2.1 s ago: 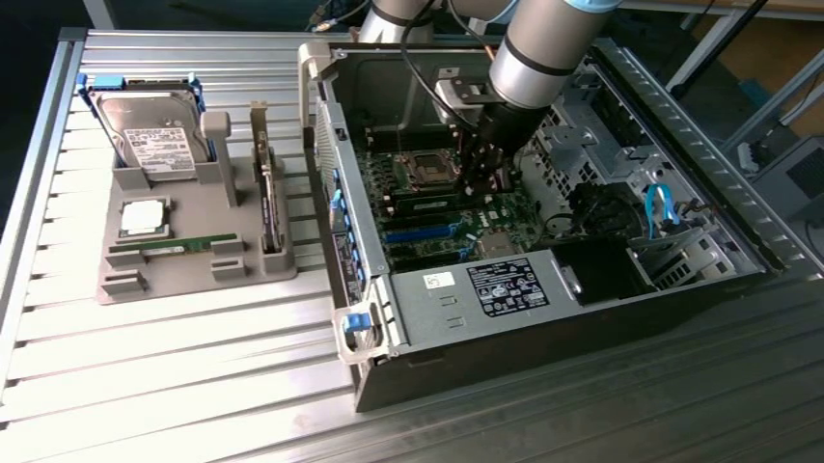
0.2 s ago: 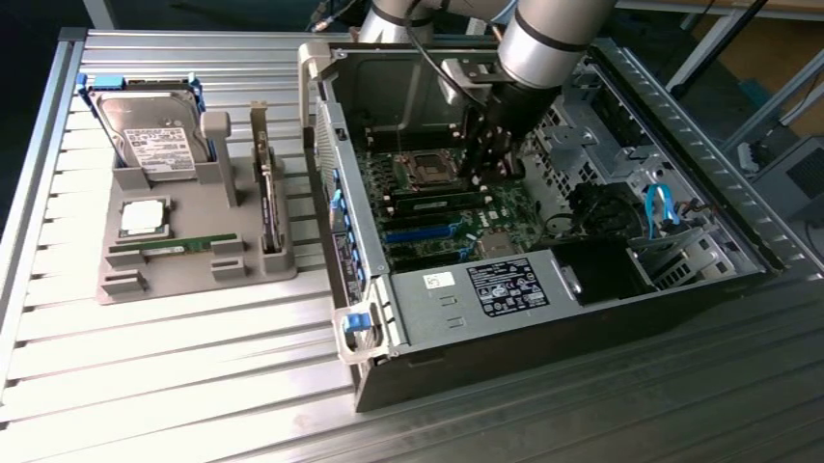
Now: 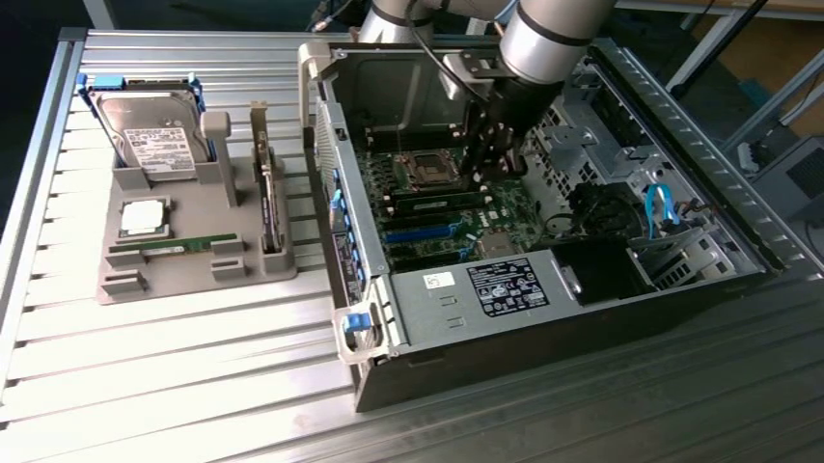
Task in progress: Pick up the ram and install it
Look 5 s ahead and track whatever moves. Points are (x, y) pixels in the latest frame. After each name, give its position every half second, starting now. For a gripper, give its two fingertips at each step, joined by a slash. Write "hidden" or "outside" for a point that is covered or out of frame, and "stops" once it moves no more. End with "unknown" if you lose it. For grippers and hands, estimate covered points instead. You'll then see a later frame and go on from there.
black robot gripper: (469, 186)/(461, 174) (472, 180)/(463, 167) (477, 173)/(468, 160) (481, 165)/(471, 152) (485, 155)/(475, 142) (489, 145)/(479, 132) (491, 143)/(482, 130) (490, 142)/(482, 130) stops

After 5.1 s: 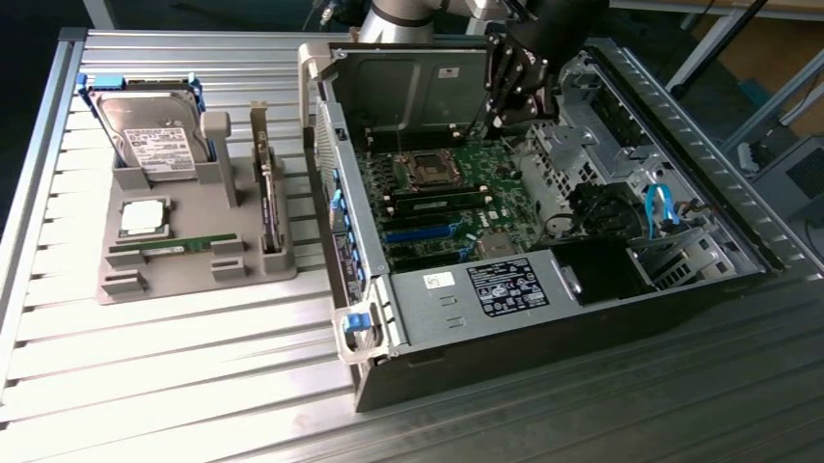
black robot gripper: (488, 136)/(485, 132) (492, 136)/(489, 132) (494, 136)/(491, 132) (497, 136)/(494, 132) (506, 136)/(503, 132) (511, 136)/(508, 132) (512, 136)/(510, 132) (512, 137)/(509, 134) (510, 140)/(507, 136) (508, 143)/(506, 140) (507, 146)/(504, 143)

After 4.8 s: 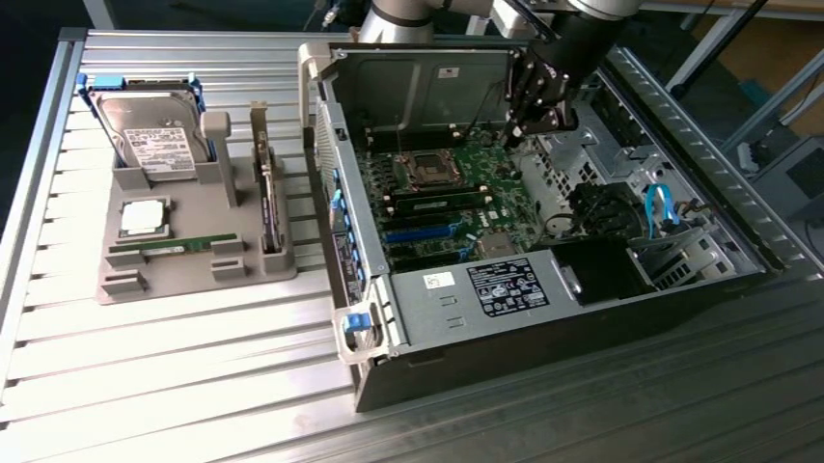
black robot gripper: (507, 145)/(505, 141) (506, 148)/(503, 144) (504, 151)/(502, 147) (503, 154)/(500, 150) (501, 158)/(498, 154) (499, 162)/(496, 158) (497, 165)/(494, 162) (495, 169)/(492, 165) (493, 173)/(490, 169) (490, 177)/(488, 173) (488, 181)/(485, 177)

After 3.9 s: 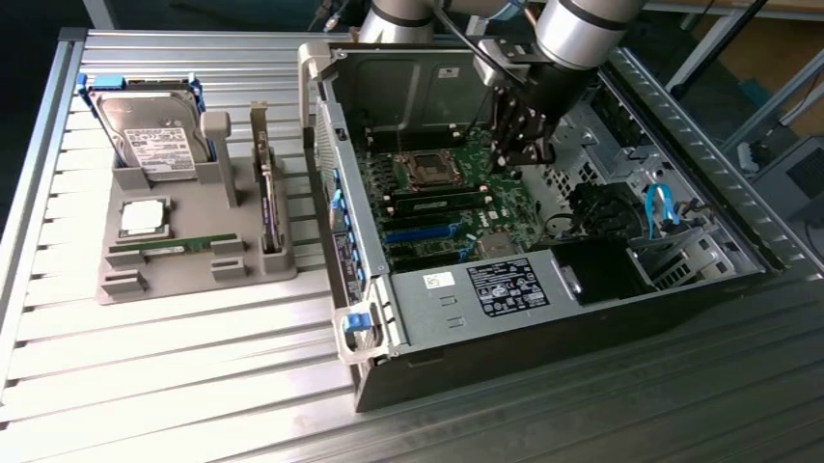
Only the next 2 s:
black robot gripper: (493, 172)/(491, 168) (491, 176)/(488, 172) (488, 180)/(486, 176) (486, 184)/(484, 180) (484, 188)/(481, 184)

